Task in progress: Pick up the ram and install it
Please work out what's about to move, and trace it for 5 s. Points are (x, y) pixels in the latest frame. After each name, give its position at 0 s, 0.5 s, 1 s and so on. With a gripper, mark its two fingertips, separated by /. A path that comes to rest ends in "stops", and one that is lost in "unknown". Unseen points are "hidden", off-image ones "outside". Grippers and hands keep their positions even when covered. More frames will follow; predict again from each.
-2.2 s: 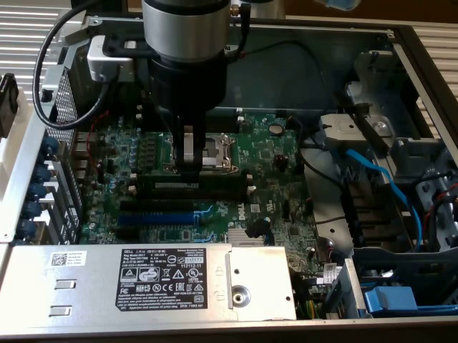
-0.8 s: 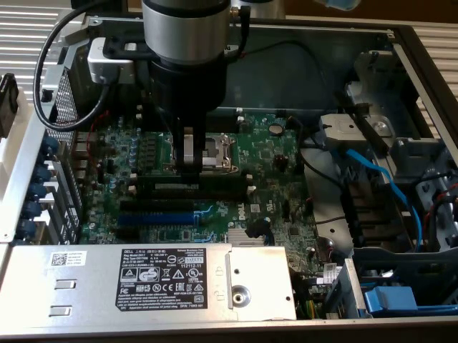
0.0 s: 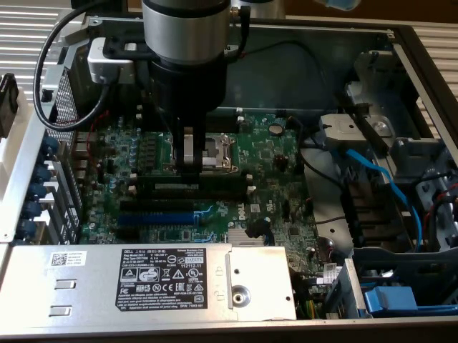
gripper: (190, 187)/(190, 188) (189, 187)/(190, 189) (189, 185)/(190, 191) (189, 184)/(190, 191) (189, 179)/(190, 185) stops

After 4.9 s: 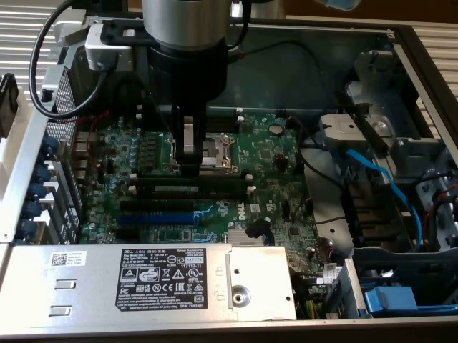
gripper: (190, 180)/(190, 180) (190, 180)/(190, 180) (194, 181)/(194, 181) (198, 182)/(198, 182) stops

